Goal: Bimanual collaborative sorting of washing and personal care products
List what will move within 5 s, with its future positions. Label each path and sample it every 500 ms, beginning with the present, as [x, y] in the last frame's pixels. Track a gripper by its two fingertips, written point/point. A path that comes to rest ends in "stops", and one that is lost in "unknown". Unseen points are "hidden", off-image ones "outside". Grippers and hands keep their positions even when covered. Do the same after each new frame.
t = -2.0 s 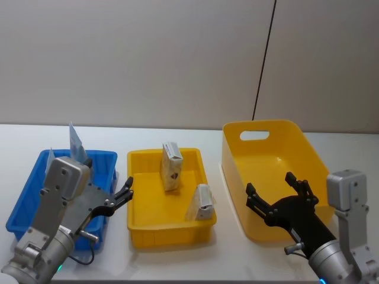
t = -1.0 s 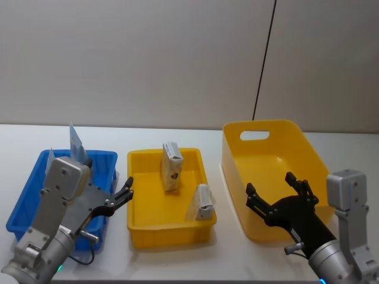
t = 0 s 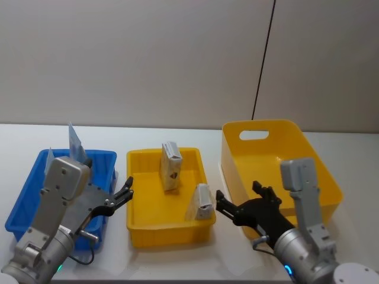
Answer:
small white carton: [200, 205] [200, 205] [200, 205] [200, 205] [197, 204] [195, 204] [189, 204] [184, 201] [183, 189] [199, 163] [234, 143]
shallow yellow tray: [170, 198] [170, 198] [170, 198] [170, 198] [168, 197] [166, 196] [162, 196] stops
robot's right gripper: [218, 193]/[253, 183] [198, 200]/[232, 189] [190, 204]/[223, 193] [183, 203]/[216, 193] [177, 203]/[209, 193] [175, 203]/[202, 194] [181, 201]/[194, 197] [180, 197]/[191, 193] [176, 174]/[182, 171] [188, 142]/[190, 141] [232, 119]/[233, 118]

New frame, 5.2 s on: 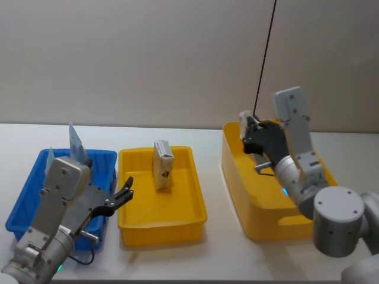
small white carton: [252, 138] [267, 202] [271, 209] stops
blue and white cleanser tube: [58, 191] [58, 191] [58, 191] [58, 191] [58, 191] [58, 191] [58, 191] [58, 191] [59, 190] [62, 188] [66, 170]
robot's left gripper: [92, 161]/[130, 180] [92, 161]/[130, 180] [92, 161]/[130, 180] [86, 159]/[124, 178] [57, 155]/[97, 171] [31, 164]/[72, 174] [30, 174]/[70, 182] [36, 174]/[75, 182] [46, 176]/[73, 181] [56, 177]/[68, 179] [62, 160]/[72, 162]
robot's right gripper: [251, 118]/[253, 118] [265, 130]/[278, 126] [257, 137]/[286, 127] [250, 137]/[286, 124] stops

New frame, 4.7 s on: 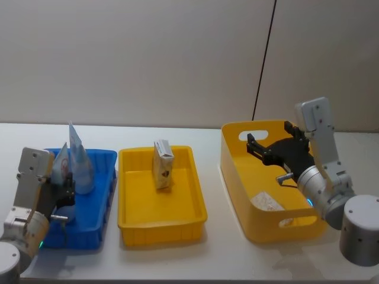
blue and white cleanser tube: [63, 186] [68, 159] [77, 133] [108, 120] [148, 121] [187, 130] [201, 134] [205, 135] stops
robot's left gripper: [59, 173]/[69, 175] [64, 148]/[74, 150] [75, 121]/[85, 125] [108, 109]/[117, 115] [150, 111]/[158, 117] [189, 119]/[197, 127] [204, 124]/[212, 132] [208, 125]/[215, 133] stops
robot's right gripper: [249, 136]/[284, 123] [249, 136]/[284, 123] [249, 136]/[284, 123] [249, 136]/[284, 123] [249, 136]/[284, 123] [249, 136]/[284, 123] [247, 139]/[282, 125] [249, 150]/[281, 133] [248, 162]/[277, 140] [235, 173]/[258, 146] [218, 179]/[238, 148]

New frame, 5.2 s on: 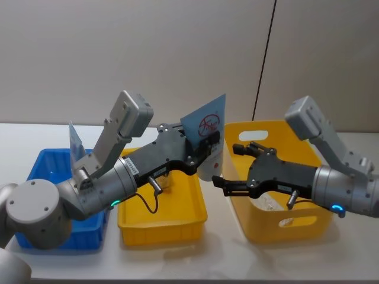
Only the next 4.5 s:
blue and white cleanser tube: [207, 137] [207, 138] [208, 139] [213, 134] [226, 121] [251, 118] [276, 115] [285, 129] [267, 160] [272, 179]
robot's left gripper: [210, 126]/[217, 134] [210, 126]/[217, 134] [210, 126]/[217, 134] [206, 120]/[223, 139] [200, 114]/[229, 146] stops
robot's right gripper: [214, 180]/[233, 148] [200, 178]/[217, 148] [197, 172]/[209, 151] [198, 170]/[211, 150] [211, 152]/[226, 136] [234, 141]/[251, 132] [259, 144]/[278, 138] [273, 156]/[293, 151] [270, 161]/[297, 153] [268, 158]/[299, 149]

